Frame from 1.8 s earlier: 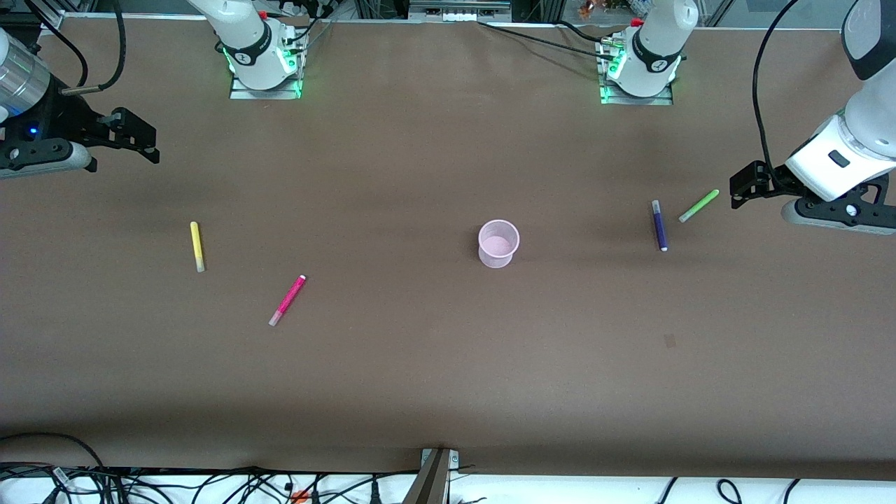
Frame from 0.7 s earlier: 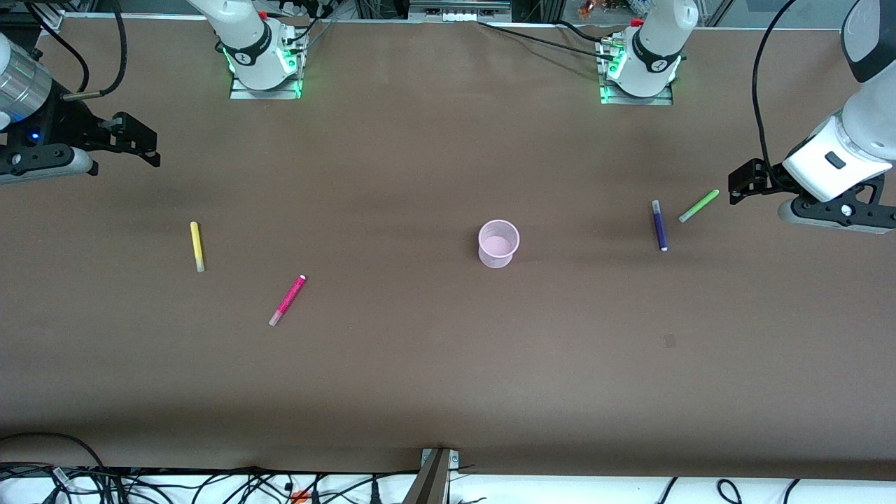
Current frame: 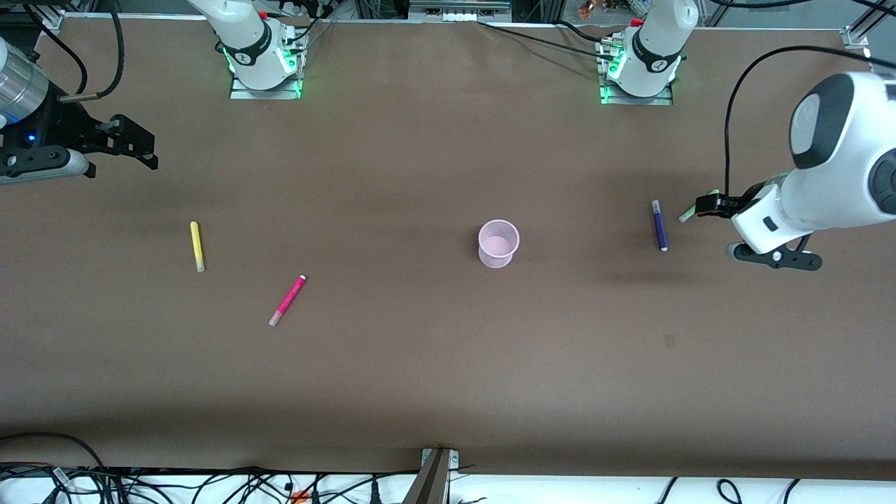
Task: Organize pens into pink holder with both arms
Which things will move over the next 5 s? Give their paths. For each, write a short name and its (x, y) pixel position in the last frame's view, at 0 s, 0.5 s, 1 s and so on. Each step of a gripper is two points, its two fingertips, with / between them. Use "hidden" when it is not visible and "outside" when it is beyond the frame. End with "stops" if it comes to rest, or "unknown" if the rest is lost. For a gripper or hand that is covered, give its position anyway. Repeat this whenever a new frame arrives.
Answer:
purple pen: (659, 225) (659, 225) (659, 225) (659, 225) (659, 225) (654, 224) (650, 222) (638, 198) (587, 167) (526, 194) (498, 232)
robot's left gripper: (700, 211)/(748, 218) (677, 227)/(719, 233) (663, 231)/(702, 237) (652, 230)/(689, 240) (651, 237)/(687, 244) (652, 240)/(673, 243) (652, 240)/(659, 241) (636, 217)/(644, 219) (567, 184)/(575, 189) (503, 197)/(506, 205) (472, 226)/(471, 235)
robot's right gripper: (97, 173)/(154, 165) (97, 173)/(154, 166) (97, 174)/(153, 167) (97, 174)/(153, 167) (93, 175)/(149, 168) (93, 175)/(149, 168) (93, 175)/(149, 168) (94, 176)/(150, 169) (119, 205)/(171, 199) (145, 229)/(192, 228) (210, 253)/(246, 269)

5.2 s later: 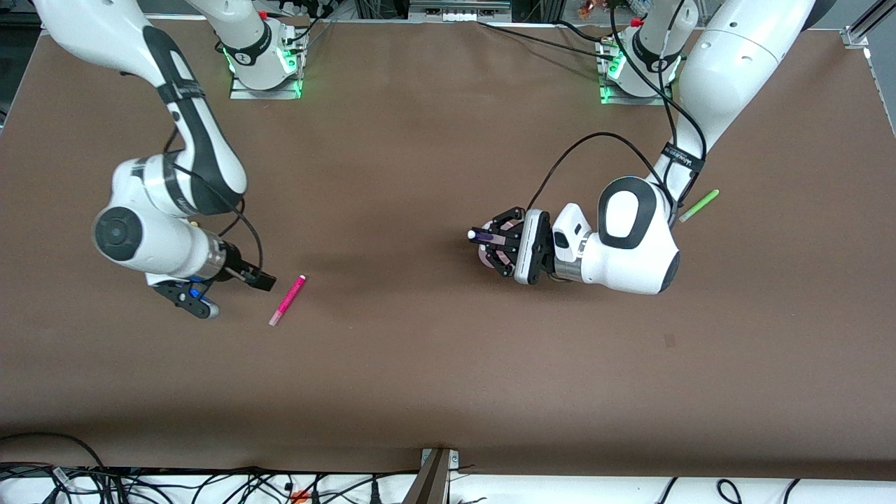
pink pen: (287, 300) (287, 300) (287, 300) (288, 299) (305, 286) (322, 272) (345, 257) (424, 227) (498, 212) (521, 206) (522, 219)
robot's left gripper: (474, 231)/(472, 239) (483, 231)/(481, 239) (493, 209)/(486, 237) (510, 191)/(508, 232) (543, 180)/(553, 221) (606, 192)/(629, 233) (733, 192)/(778, 226) (788, 184)/(846, 194) (781, 182)/(839, 191) (785, 185)/(843, 190) (799, 185)/(858, 189)
robot's right gripper: (237, 261)/(269, 280) (273, 280)/(298, 302) (282, 279)/(302, 297) (292, 280)/(304, 291) (295, 283)/(300, 287) (311, 272)/(316, 276) (353, 240)/(357, 245) (438, 215)/(441, 222) (514, 204)/(515, 211) (537, 201)/(537, 209) (538, 214)/(538, 222)

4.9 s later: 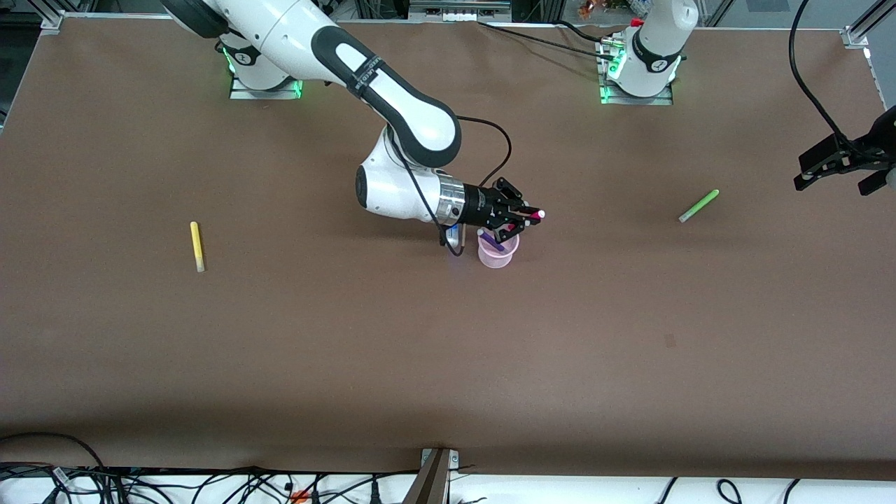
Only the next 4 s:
pink pen: (522, 217) (520, 227) (515, 231) (509, 236) stops
robot's left gripper: (798, 185)/(858, 189) (798, 185)/(858, 189) (801, 183)/(861, 187) (797, 184)/(857, 189) (796, 180)/(855, 184) (810, 179)/(868, 181) (814, 181)/(872, 182) stops
robot's right gripper: (537, 213)/(537, 221) (535, 219)/(536, 226) (530, 225)/(531, 232) (526, 229)/(526, 240) (524, 227)/(526, 251) (490, 232)/(502, 266) (397, 232)/(422, 255) (257, 178)/(298, 184) (136, 156)/(187, 153)

